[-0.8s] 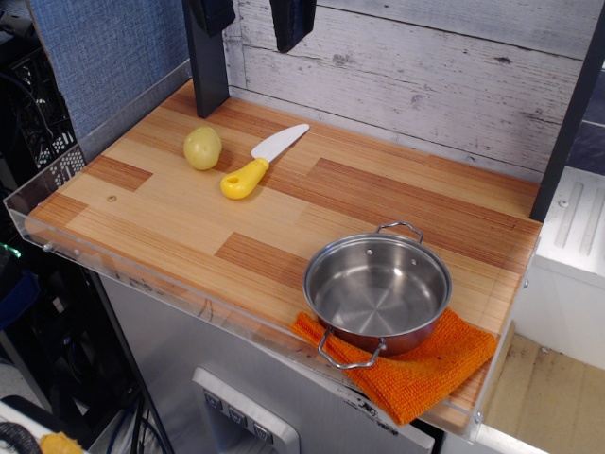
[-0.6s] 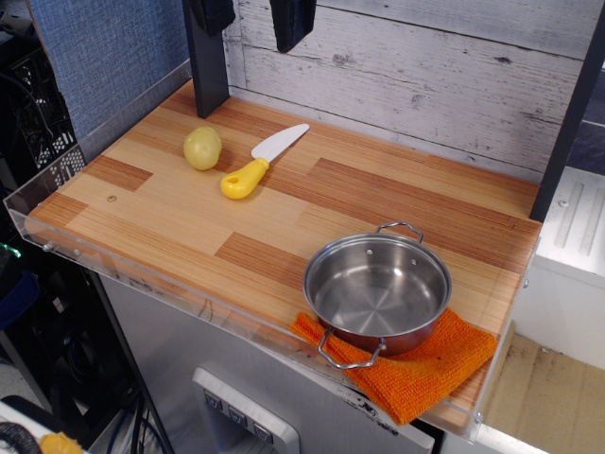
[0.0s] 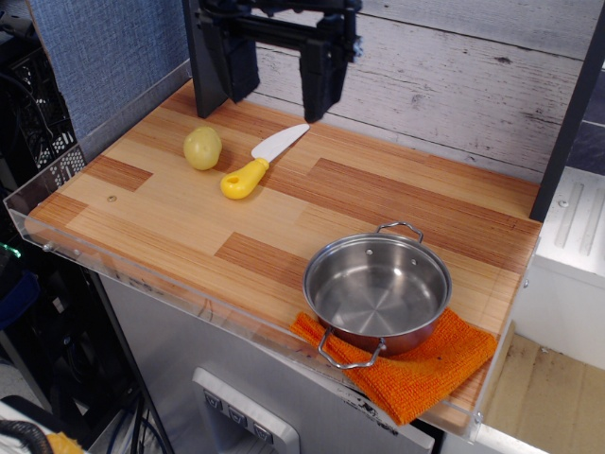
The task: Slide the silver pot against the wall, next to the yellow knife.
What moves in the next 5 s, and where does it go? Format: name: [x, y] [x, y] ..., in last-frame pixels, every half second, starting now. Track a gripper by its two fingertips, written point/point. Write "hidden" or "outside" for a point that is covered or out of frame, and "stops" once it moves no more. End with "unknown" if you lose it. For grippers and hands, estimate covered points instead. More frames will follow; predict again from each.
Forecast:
silver pot: [377, 294] [377, 294] [377, 294] [390, 299] [404, 304] [419, 306] [425, 251] [429, 197] [428, 208] [428, 217] [428, 211]
orange cloth: [399, 349] [399, 349] [399, 349] [406, 354] [411, 357] stops
black robot gripper: [237, 101]/[312, 121] [275, 219]/[349, 243] [286, 266]/[358, 293] [299, 291]/[368, 322] [315, 301]/[369, 328] [335, 289]/[357, 298] [342, 234]/[358, 239] [347, 183]/[363, 187] [356, 193]/[370, 197] [359, 207]/[372, 211] [357, 191]/[382, 196]

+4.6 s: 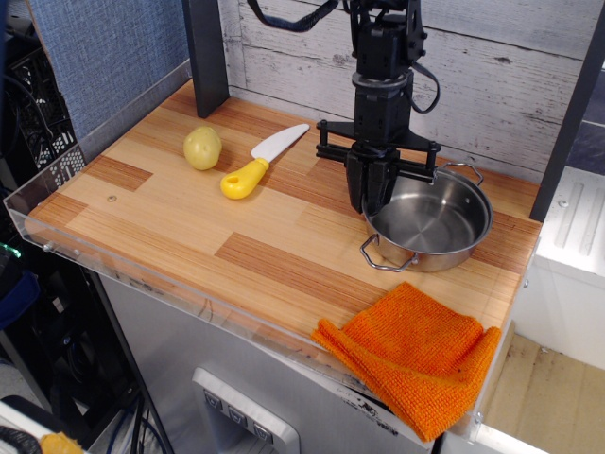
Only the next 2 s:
silver pot: [427, 219] [428, 209] [428, 199] stops
black robot gripper: [358, 211]/[372, 215] [356, 186]/[385, 191] [354, 161]/[397, 168] [341, 114]/[400, 123] [320, 52]/[395, 63]

